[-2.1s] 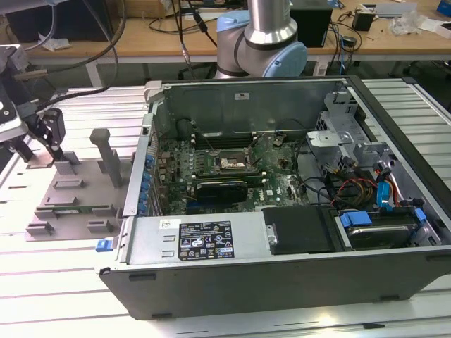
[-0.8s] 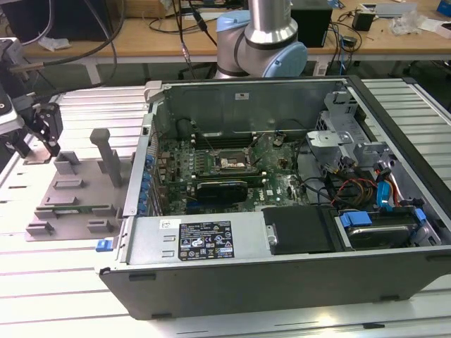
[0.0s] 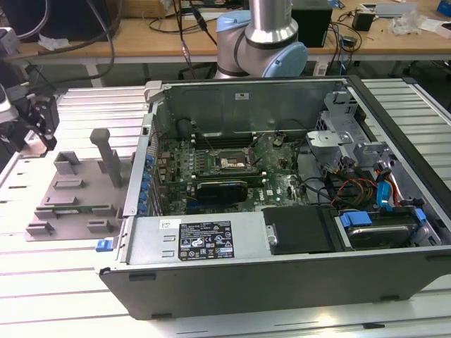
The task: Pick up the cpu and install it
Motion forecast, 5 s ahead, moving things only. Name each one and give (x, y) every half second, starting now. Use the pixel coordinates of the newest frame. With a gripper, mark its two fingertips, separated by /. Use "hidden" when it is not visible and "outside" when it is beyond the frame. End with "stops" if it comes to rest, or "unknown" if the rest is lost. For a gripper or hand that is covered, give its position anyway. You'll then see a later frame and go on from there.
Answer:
square silver CPU chip: (32, 149) (26, 140) (20, 132) (15, 124) (11, 115) (7, 106) (3, 98) (14, 94) (36, 93) (57, 93) (78, 92)
gripper: (49, 145)/(23, 146) (45, 139)/(18, 140) (40, 130)/(12, 131) (29, 111)/outside (21, 98)/outside (17, 92)/outside (17, 91)/outside (28, 91)/outside (47, 91)/(15, 92) (70, 90)/(39, 91) (98, 90)/(68, 91)

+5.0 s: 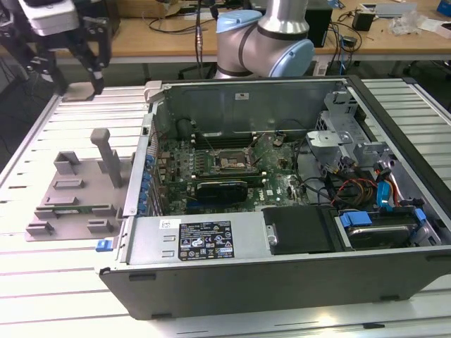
square silver CPU chip: (78, 92) (98, 91) (118, 90) (138, 89) (158, 89) (175, 89) (190, 88) (206, 88) (215, 90) (220, 98) (223, 102)
gripper: (98, 90)/(68, 91) (120, 90)/(89, 91) (142, 89)/(112, 90) (159, 89)/(129, 90) (177, 89)/(147, 90) (194, 89)/(164, 90) (210, 89)/(181, 90) (226, 89)/(197, 89) (228, 91)/(200, 92) (232, 97)/(204, 98) (238, 103)/(211, 104)

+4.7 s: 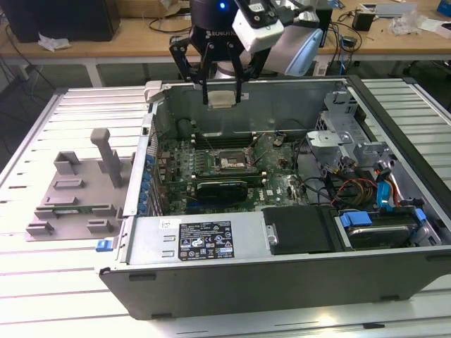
square silver CPU chip: (222, 100) (224, 104) (225, 107) (225, 110) (226, 115) (226, 120) (226, 125) (229, 128) (230, 131) stops
gripper: (236, 101)/(208, 102) (239, 105)/(212, 106) (239, 109)/(213, 110) (238, 112)/(213, 112) (238, 117)/(214, 117) (238, 121)/(214, 122) (238, 125)/(214, 126) (240, 130)/(217, 131) (242, 132)/(219, 132) stops

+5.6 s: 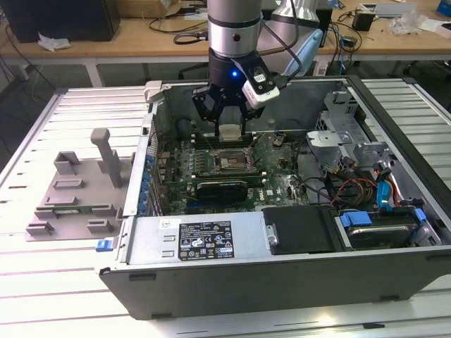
gripper: (241, 133)/(219, 134) (241, 133)/(219, 134) (241, 133)/(219, 134) (241, 134)/(219, 133) (242, 136)/(220, 132) (242, 137)/(221, 132) (242, 139)/(222, 132) (242, 141)/(225, 131) (241, 142)/(226, 131) stops

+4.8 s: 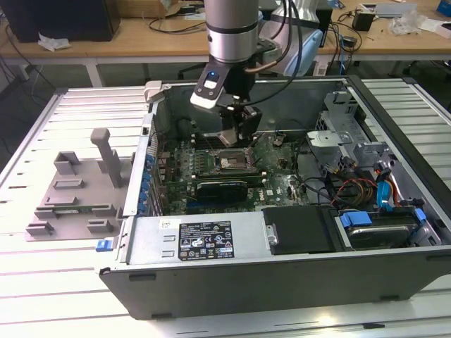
square silver CPU chip: (230, 137) (231, 138) (232, 139) (232, 139) (232, 141) (232, 145) (232, 149) (232, 152) (232, 155) stops
gripper: (240, 145)/(229, 132) (239, 146)/(230, 132) (238, 147)/(232, 133) (237, 148)/(234, 134) (237, 150)/(234, 135) (236, 154)/(234, 139) (236, 158)/(233, 144) (235, 161)/(233, 146) (235, 164)/(232, 150) (234, 167)/(232, 153) (234, 168)/(232, 154)

